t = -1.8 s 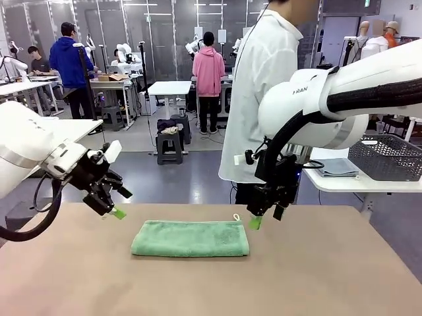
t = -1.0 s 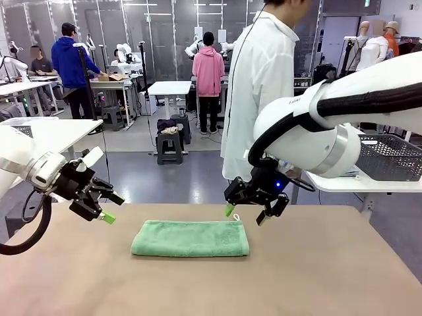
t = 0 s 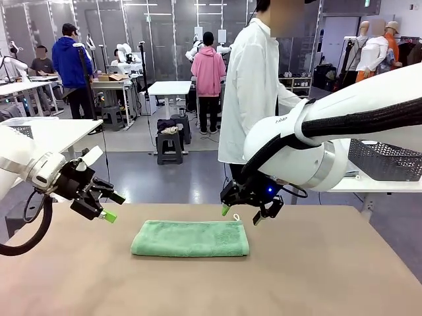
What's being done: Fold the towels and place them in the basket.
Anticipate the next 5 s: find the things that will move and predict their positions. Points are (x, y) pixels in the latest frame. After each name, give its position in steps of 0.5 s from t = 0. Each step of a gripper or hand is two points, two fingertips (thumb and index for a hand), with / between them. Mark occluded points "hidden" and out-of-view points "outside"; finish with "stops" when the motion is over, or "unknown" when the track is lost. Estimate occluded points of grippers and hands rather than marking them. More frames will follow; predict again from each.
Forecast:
light green towel: (191, 239) (191, 239) (191, 239) (191, 239) (191, 239) (191, 239) (191, 239) (191, 239) (196, 238) (204, 237) (211, 236)
dark green towel: hidden hidden (337, 96) (323, 109) (309, 122) (303, 130) (303, 132) (307, 127) hidden hidden hidden
hand on the left: outside outside outside outside (323, 98)/(326, 104) (327, 100)/(330, 107) outside (346, 94)/(350, 98) (339, 97)/(343, 101) (325, 105)/(329, 109) (311, 114)/(314, 117)
hand on the right: outside outside (336, 82)/(334, 87) outside outside outside outside outside (320, 86)/(321, 92) outside outside
robot's left gripper: (115, 219)/(123, 202) (106, 208)/(116, 192) stops
robot's right gripper: (253, 224)/(223, 213) (250, 227)/(222, 216) (251, 230)/(224, 221) (250, 237)/(224, 229) (248, 239)/(226, 233) (248, 240)/(230, 237) (246, 241)/(232, 239) (242, 241)/(235, 240) (241, 241)/(238, 240) (257, 240)/(255, 240) (260, 230)/(258, 229)

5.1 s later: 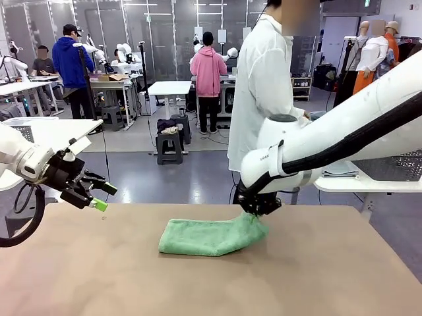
light green towel: (213, 236) (196, 237) (189, 236) (188, 236) stops
robot's right gripper: (257, 224)/(255, 223) (216, 210)/(214, 209) (182, 213)/(181, 212) (178, 218)/(172, 217) (181, 218)/(166, 212) (224, 221)/(204, 215) (237, 222)/(219, 217) (238, 222)/(219, 217) (238, 222)/(219, 217) (227, 228)/(209, 222) (220, 234)/(202, 226)

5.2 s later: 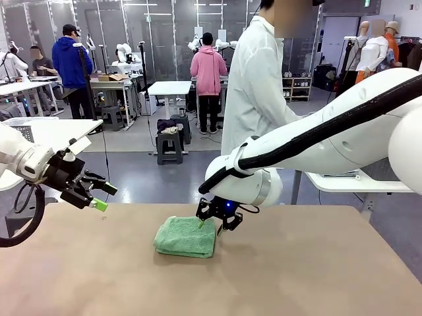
light green towel: (186, 236) (186, 236) (186, 236) (186, 236) (185, 236) (233, 228) (286, 226) (326, 226) (330, 225) stops
hand on the left: outside outside outside outside outside outside outside (353, 165)/(353, 172) (343, 164)/(346, 172) (319, 168)/(319, 175) (282, 174)/(278, 180)
robot's right gripper: (218, 234)/(201, 226) (215, 237)/(201, 230) (208, 235)/(206, 234) (208, 234)/(206, 234) (208, 234)/(207, 233) (251, 228)/(250, 228) (305, 225)/(304, 224) (344, 228)/(341, 226) (358, 230)/(344, 222) (375, 221)/(355, 212) (396, 188)/(374, 176)

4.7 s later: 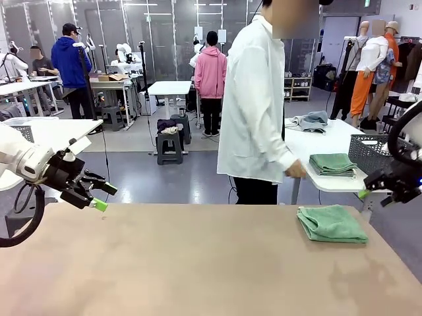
light blue towel: (314, 121) (314, 121) (314, 121) (314, 121) (314, 121) (314, 121) (316, 115) (273, 124) (206, 154) (203, 159) (188, 262)
hand on the left: (305, 171)/(303, 177) (266, 175)/(261, 182) (287, 174)/(281, 181) (288, 181)/(281, 186) (282, 184)/(275, 189) (275, 168)/(268, 174) (274, 141)/(271, 148) (252, 119)/(252, 128) (191, 134)/(189, 143) (156, 134)/(155, 145) (144, 194)/(134, 206)
hand on the right: outside outside outside outside outside (302, 106)/(306, 106) (317, 101)/(321, 100) (268, 103)/(273, 105) (230, 126)/(232, 132) (238, 136)/(237, 145) (247, 201)/(249, 212)
robot's right gripper: (380, 209)/(360, 199) (408, 172)/(384, 159) outside/(391, 153) stops

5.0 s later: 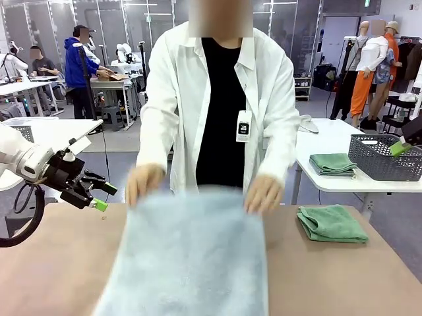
light grey towel: (301, 124) (301, 124) (301, 124) (301, 124) hidden hidden hidden hidden (310, 109) (314, 114) (302, 132)
hand on the left: (144, 194)/(134, 206) (154, 219)/(148, 228) (156, 196)/(150, 202) (170, 199)/(167, 205) (204, 195)/(197, 202) (232, 189)/(220, 198) outside outside outside (318, 107)/(320, 112) (313, 113)/(313, 119)
hand on the right: (247, 201)/(249, 212) (233, 226)/(236, 232) (251, 191)/(261, 200) (256, 161)/(260, 167) outside outside outside outside (308, 92)/(315, 91) (309, 86)/(315, 85) (297, 103)/(303, 103)
robot's left gripper: (106, 208)/(116, 192) (106, 208)/(116, 192) (106, 208)/(116, 192) (101, 180)/(109, 159) (101, 178)/(114, 150) (91, 217)/(110, 184) (85, 243)/(102, 208) (88, 238)/(105, 203) (93, 276)/(111, 238) (119, 298)/(133, 262) (122, 306)/(133, 271)
robot's right gripper: outside/(392, 153) outside/(392, 153) outside/(392, 153) (389, 139)/(366, 145) (301, 130)/(298, 157) (259, 199)/(272, 233) (254, 225)/(261, 259) (253, 226)/(262, 260) (249, 249)/(254, 287) (239, 273)/(241, 309) (239, 282)/outside

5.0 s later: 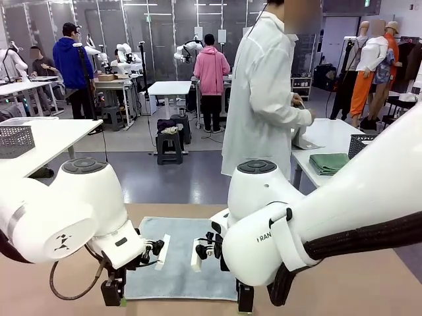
light blue towel: (185, 260) (185, 260) (185, 260) (185, 260) (185, 260) (186, 260) (186, 259) (186, 258) (186, 256) (185, 251) (186, 245)
light grey towel: (302, 132) (302, 135) (323, 119) (351, 106) (328, 136) (318, 141) (312, 141) (311, 140) (312, 141) (313, 142) hidden
hand on the left: (313, 113)/(313, 119) (310, 123)/(309, 132) (345, 93)/(347, 101) (354, 83)/(355, 90) (318, 128)/(316, 137) (317, 134)/(314, 143) (323, 129)/(321, 138) (334, 131)/(332, 140) (340, 137)/(337, 145) (342, 143)/(338, 151) outside
hand on the right: (297, 103)/(303, 103) (297, 109)/(301, 111) (326, 87)/(331, 87) (332, 73)/(337, 71) outside outside outside outside outside outside outside
robot's left gripper: (122, 306)/(133, 271) (124, 309)/(133, 276) (123, 310)/(130, 282) (122, 309)/(129, 283) (123, 305)/(128, 286) (126, 297)/(127, 292) (126, 294)/(126, 293) (126, 291)/(126, 290) (126, 291)/(126, 290) (126, 269)/(126, 268) (136, 230)/(136, 230)
robot's right gripper: (239, 282)/outside (243, 286)/outside (242, 290)/outside (243, 290)/outside (243, 293)/(243, 315) (243, 298)/(243, 308) (243, 298)/(243, 304) (242, 294)/(242, 297) (241, 293)/(241, 296) (238, 265)/(238, 267) (235, 238)/(234, 240)

